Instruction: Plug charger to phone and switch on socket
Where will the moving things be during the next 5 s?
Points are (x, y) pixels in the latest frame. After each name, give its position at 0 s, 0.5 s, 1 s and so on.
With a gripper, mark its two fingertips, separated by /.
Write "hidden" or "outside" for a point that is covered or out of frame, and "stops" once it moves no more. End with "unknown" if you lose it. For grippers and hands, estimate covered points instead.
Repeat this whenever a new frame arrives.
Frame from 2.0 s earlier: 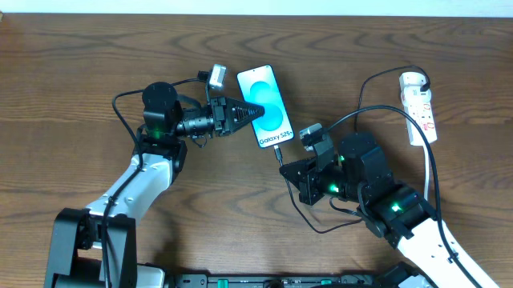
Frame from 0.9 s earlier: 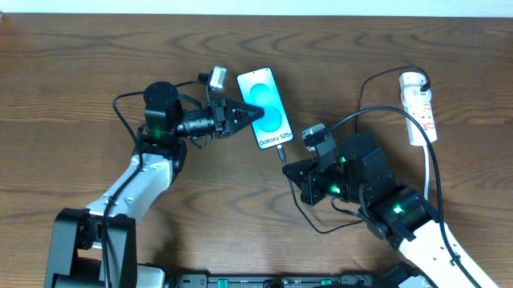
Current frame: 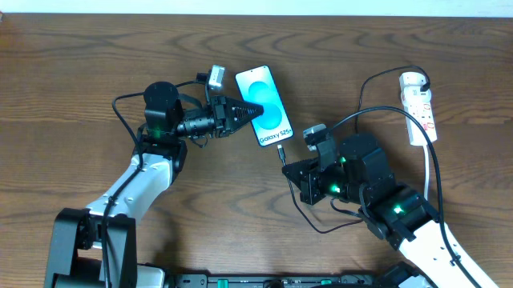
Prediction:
Galaxy phone with blue screen: (264, 106) (264, 106) (264, 106) (263, 105) (262, 103) (263, 100) (266, 96) (265, 91) (265, 93) stops
black charger cable plug: (281, 153) (281, 152) (279, 150) (278, 150) (278, 148) (282, 144) (286, 140) (287, 135) (286, 137) (284, 140) (283, 141)
robot's left gripper: (262, 109)/(262, 108) (262, 109)/(262, 108) (262, 109)/(262, 108) (263, 109)/(263, 109) (262, 108)/(262, 108) (260, 104)/(260, 104) (269, 105)/(269, 104) (266, 99)/(267, 99) (268, 105)/(269, 105) (268, 106)/(268, 106) (264, 104)/(265, 104)
robot's right gripper: (284, 169)/(284, 169) (284, 168)/(284, 168) (282, 165)/(282, 165) (280, 161)/(280, 161) (279, 156)/(279, 156) (280, 144)/(280, 144) (286, 154)/(300, 145) (281, 152)/(293, 147) (288, 143)/(301, 138) (281, 148)/(282, 147) (278, 144)/(278, 144)

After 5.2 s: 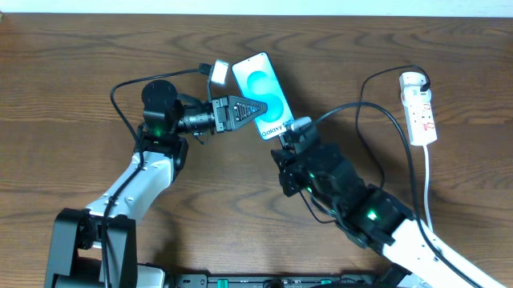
Galaxy phone with blue screen: (263, 96) (280, 93) (304, 92) (308, 118) (301, 125) (302, 133) (301, 137) (298, 138) stops
black charger cable plug: (283, 141) (296, 138) (313, 136) (306, 158) (298, 163) (298, 169) stops
robot's left gripper: (267, 107)/(267, 107) (282, 104)/(282, 104) (307, 93)/(307, 92) (309, 127)/(310, 127) (297, 129)/(298, 129) (299, 133)/(300, 133) (299, 144)/(301, 144) (293, 145)/(304, 142) (279, 137)/(306, 136) (229, 127)/(260, 128) (166, 87)/(210, 89)
robot's right gripper: (273, 152)/(283, 147) (371, 162)/(410, 154) (401, 164)/(441, 164) (401, 164)/(442, 166) (398, 163)/(437, 165) (371, 149)/(411, 154) (369, 148)/(409, 153) (369, 147)/(410, 153) (366, 146)/(411, 153) (357, 153)/(405, 159) (315, 153)/(359, 153)

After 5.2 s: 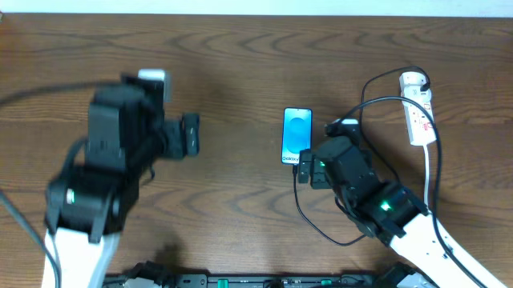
robot's left gripper: (152, 113)/(197, 116) (136, 154)/(181, 154) (133, 163)/(178, 162) (105, 175)/(153, 168) (89, 192)/(141, 184) (95, 210)/(145, 202) (94, 228)/(144, 220) (92, 232)/(142, 224) (87, 241)/(138, 233) stops
robot's right gripper: (302, 153)/(344, 151) (309, 150)/(313, 150) (345, 144)/(345, 144) (412, 150)/(412, 150) (448, 129)/(448, 129) (449, 109)/(449, 109) (437, 104)/(437, 104) (436, 102)/(436, 102) (431, 106)/(431, 106) (431, 103)/(431, 103) (424, 111)/(424, 111)

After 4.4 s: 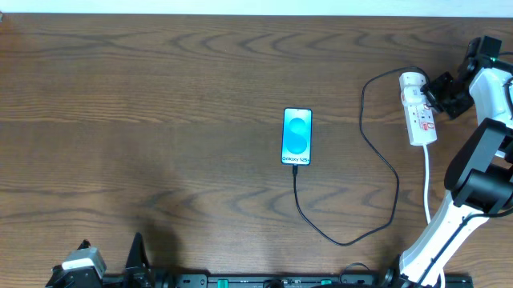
robot's left gripper: (87, 241)/(138, 233) (87, 241)/(138, 233) (88, 242)/(138, 234) (88, 242)/(138, 234) (87, 242)/(138, 234) (79, 230)/(132, 223) (101, 186)/(150, 183) (128, 171)/(170, 169) (135, 166)/(175, 164) (141, 165)/(179, 164) (142, 165)/(181, 164)
robot's right gripper: (431, 103)/(431, 103) (427, 107)/(427, 107) (497, 59)/(497, 59) outside (493, 49)/(497, 52) (474, 48)/(480, 52) (480, 51)/(488, 56) (502, 68)/(510, 73) outside outside outside

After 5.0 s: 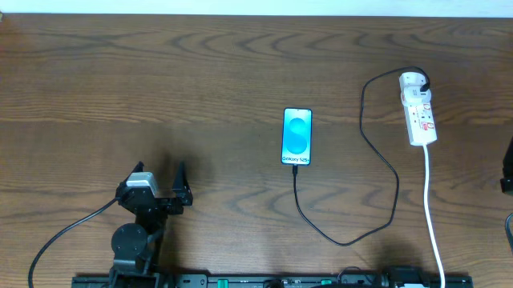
robot's right gripper: outside outside outside (478, 122)/outside (463, 161)/(510, 195) (448, 173)/(496, 209) (422, 187)/(460, 216) (414, 163)/(445, 184) (405, 154)/(433, 168) (400, 156)/(429, 172) (388, 161)/(433, 167)

